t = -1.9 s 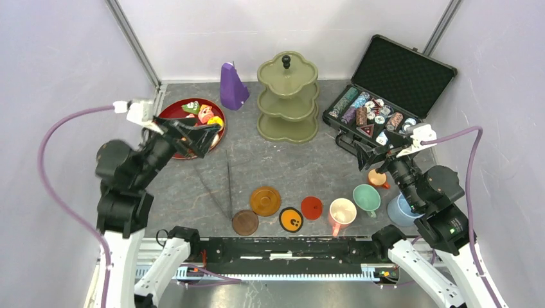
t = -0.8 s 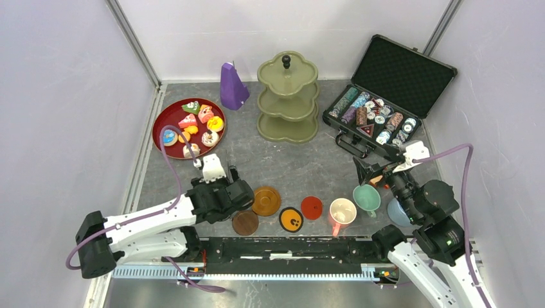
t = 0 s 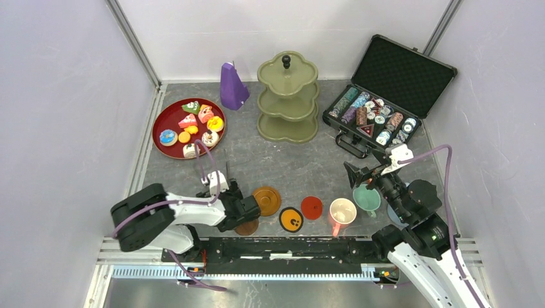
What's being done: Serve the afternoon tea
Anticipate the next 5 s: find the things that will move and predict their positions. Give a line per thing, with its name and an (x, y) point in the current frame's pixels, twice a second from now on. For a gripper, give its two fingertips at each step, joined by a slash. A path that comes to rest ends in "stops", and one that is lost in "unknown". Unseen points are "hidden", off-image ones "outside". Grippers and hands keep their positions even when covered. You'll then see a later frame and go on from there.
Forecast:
metal tongs: (220, 189) (224, 187) (225, 185) (238, 186) (251, 187) (258, 188) (259, 188) (260, 188) (255, 176) (250, 165) (252, 168)
robot's left gripper: (208, 197)/(229, 187) (212, 192)/(232, 180) (213, 191)/(231, 181) (217, 185)/(232, 177) (218, 171)/(237, 166) (229, 186)/(253, 184) (247, 183)/(269, 185) (250, 187)/(272, 190) (250, 186)/(269, 188) (245, 166)/(262, 168) (244, 168)/(260, 170)
robot's right gripper: (345, 161)/(370, 150) (347, 161)/(372, 150) (348, 161)/(374, 149) (349, 160)/(375, 149) (349, 160)/(375, 149) (347, 161)/(372, 151) (344, 163)/(369, 152) (343, 163)/(367, 153) (342, 163)/(367, 153) (339, 163)/(363, 153) (333, 158)/(357, 149)

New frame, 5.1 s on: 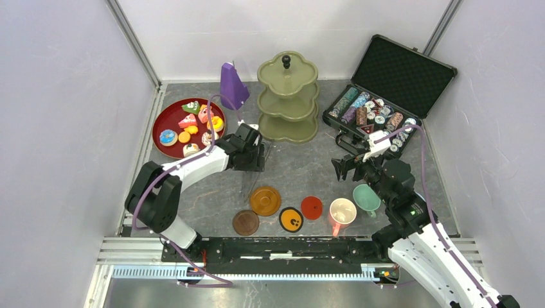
metal tongs: (254, 170) (256, 171) (258, 172) (255, 172) (249, 173) (221, 144) (208, 130) stops
robot's left gripper: (247, 168)/(263, 169) (250, 172)/(270, 170) (247, 175)/(268, 175) (246, 168)/(266, 168) (240, 172)/(256, 173) (210, 146)/(226, 145) (200, 139)/(216, 137) (201, 135)/(216, 132) (202, 133)/(217, 131) (204, 134)/(218, 131) (206, 136)/(220, 133)

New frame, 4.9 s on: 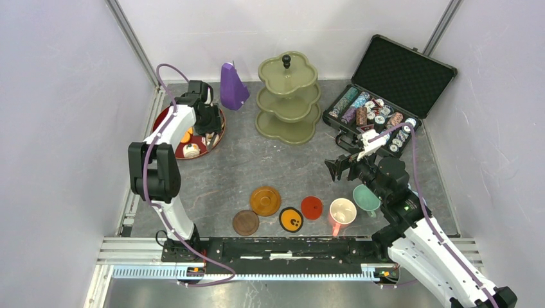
metal tongs: (210, 128) (210, 128) (208, 123) (210, 125) (228, 138) (240, 128) (250, 117) (255, 111) (261, 107) stops
yellow donut: (215, 124) (215, 124) (214, 119) (217, 118) (241, 123) (253, 111) (264, 100) (267, 95) (271, 91) hidden hidden
robot's left gripper: (206, 135)/(220, 133) (208, 135)/(219, 133) (205, 130)/(215, 128) (203, 130)/(212, 128) (225, 139)/(234, 139) (237, 124)/(246, 124) (248, 117)/(256, 117) (254, 110)/(262, 110) (260, 106)/(268, 105) (262, 104)/(271, 104) (260, 104)/(273, 103)

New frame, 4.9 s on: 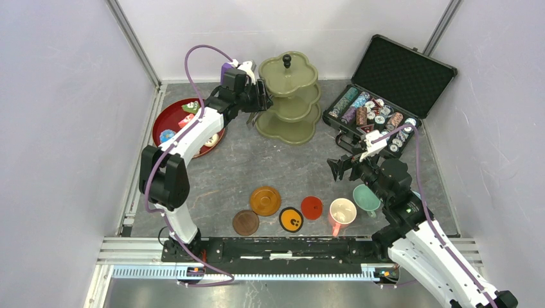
metal tongs: (264, 103) (260, 105) (234, 131) (217, 136) (201, 142) (193, 146) (193, 150) (192, 147) (200, 142) (246, 136) (257, 133)
white cake roll: (192, 151) (192, 151) hidden hidden hidden hidden hidden hidden (205, 130) (255, 119) hidden
robot's left gripper: (260, 104)/(273, 103) (257, 106)/(270, 105) (228, 127)/(242, 128) (187, 151)/(201, 148) (183, 159)/(196, 154) (184, 161)/(199, 157) (186, 162)/(199, 158) (186, 160)/(197, 157) (197, 147)/(206, 144) (245, 134)/(253, 133) (257, 128)/(264, 127)

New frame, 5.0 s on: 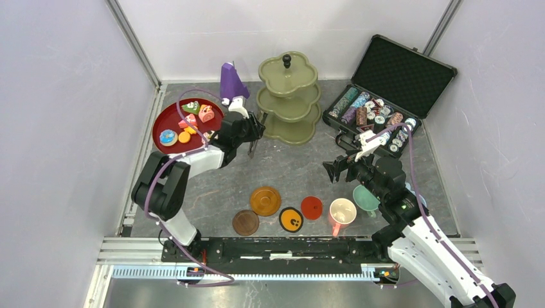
metal tongs: (258, 133) (265, 128) (269, 121) (268, 121) (243, 128) (213, 137) (207, 140) (204, 144) (204, 147) (205, 149) (206, 140)
white donut with chocolate drizzle: (210, 139) (210, 139) (210, 139) (210, 139) hidden hidden hidden (208, 137) (207, 136) (206, 136) (209, 124)
robot's left gripper: (257, 127)/(264, 126) (265, 125)/(272, 124) (269, 119)/(278, 118) (265, 121)/(278, 120) (254, 126)/(266, 125) (209, 138)/(221, 132) (197, 150)/(211, 144) (201, 153)/(214, 148) (201, 154)/(215, 148) (201, 154)/(213, 150) (198, 142)/(209, 138)

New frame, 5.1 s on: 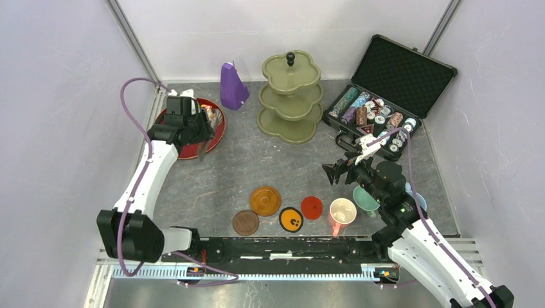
metal tongs: (207, 136) (240, 131) (273, 127) (303, 121) (303, 118) (303, 114) (303, 111) (271, 121) (237, 132) (203, 136) (200, 125)
white donut with chocolate drizzle: (210, 119) (247, 112) (284, 106) (318, 97) (315, 95) (313, 93) stops
robot's left gripper: (204, 137)/(215, 134) (249, 135)/(260, 138) (283, 132)/(293, 135) (298, 118)/(309, 120) (300, 107)/(311, 109) (297, 109)/(308, 111) (295, 108)/(310, 111) (293, 112)/(308, 114) (265, 136)/(279, 139) (194, 136)/(208, 131) (196, 133)/(208, 127)
robot's right gripper: (323, 164)/(345, 153) (332, 156)/(355, 147) (335, 155)/(360, 147) (338, 157)/(362, 149) (340, 157)/(365, 150) (340, 158)/(366, 150) (341, 158)/(366, 150) (340, 158)/(366, 150) (340, 157)/(365, 149) (334, 156)/(358, 148) (335, 156)/(359, 147)

